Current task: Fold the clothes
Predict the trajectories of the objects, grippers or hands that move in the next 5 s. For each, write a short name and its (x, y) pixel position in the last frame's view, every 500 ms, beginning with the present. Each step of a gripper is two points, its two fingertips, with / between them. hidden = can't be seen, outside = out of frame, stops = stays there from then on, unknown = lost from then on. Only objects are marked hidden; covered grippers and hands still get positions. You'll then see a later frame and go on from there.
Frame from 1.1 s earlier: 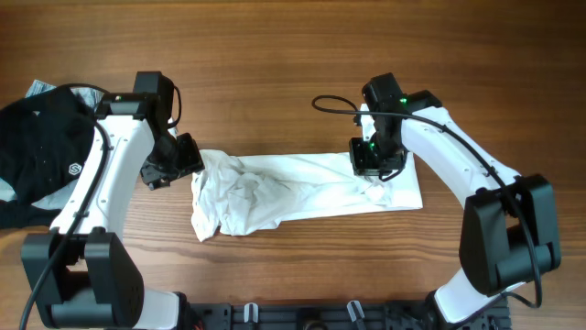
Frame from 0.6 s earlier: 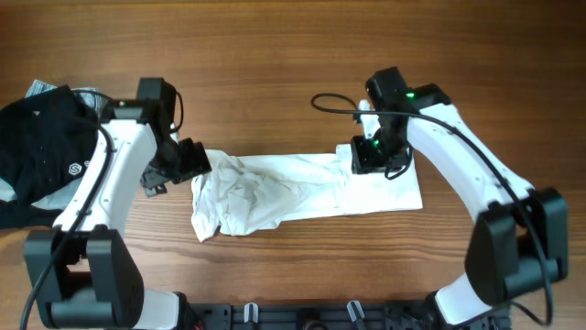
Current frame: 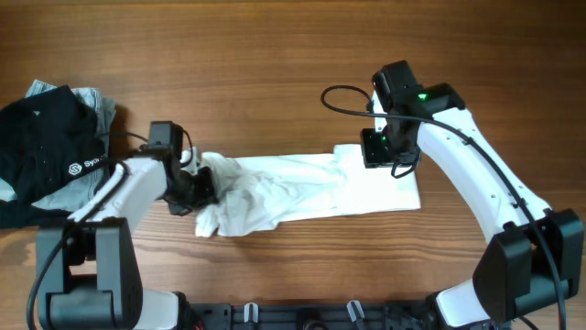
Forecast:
white garment: (302, 189) (260, 182) (279, 185) (283, 183) (270, 172) (190, 127) (129, 112) (82, 119) (44, 124) stops
robot's left gripper: (215, 202)/(215, 202) (219, 161)/(219, 161) (303, 168)/(304, 168) (312, 167)/(333, 171) (225, 173)/(259, 163) (215, 149)/(216, 149) (28, 106)/(30, 105) outside (142, 136)/(186, 116) (135, 185)/(187, 175) (135, 233)/(187, 224)
robot's right gripper: (366, 161)/(384, 161) (429, 154)/(447, 159) (425, 155)/(443, 159) (424, 155)/(442, 159) (423, 157)/(443, 161) (423, 157)/(443, 161) (422, 157)/(443, 161) (422, 157)/(443, 161) (388, 138)/(427, 147) (443, 163)/(501, 160) (442, 197)/(500, 194)

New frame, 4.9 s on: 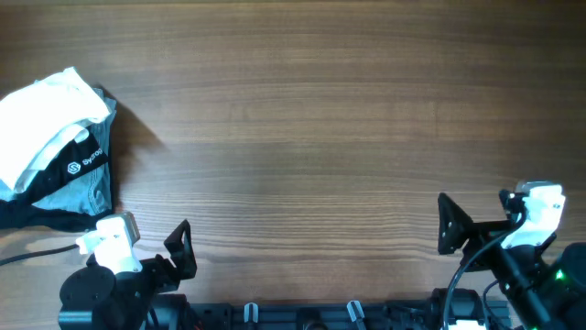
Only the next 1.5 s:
robot's left gripper: (135, 233)/(187, 224) (135, 233)/(187, 224) (135, 233)/(187, 224) (127, 220)/(179, 209)
robot's right gripper: (443, 194)/(501, 190) (428, 170)/(490, 158) (406, 176)/(458, 163) (406, 176)/(458, 163)

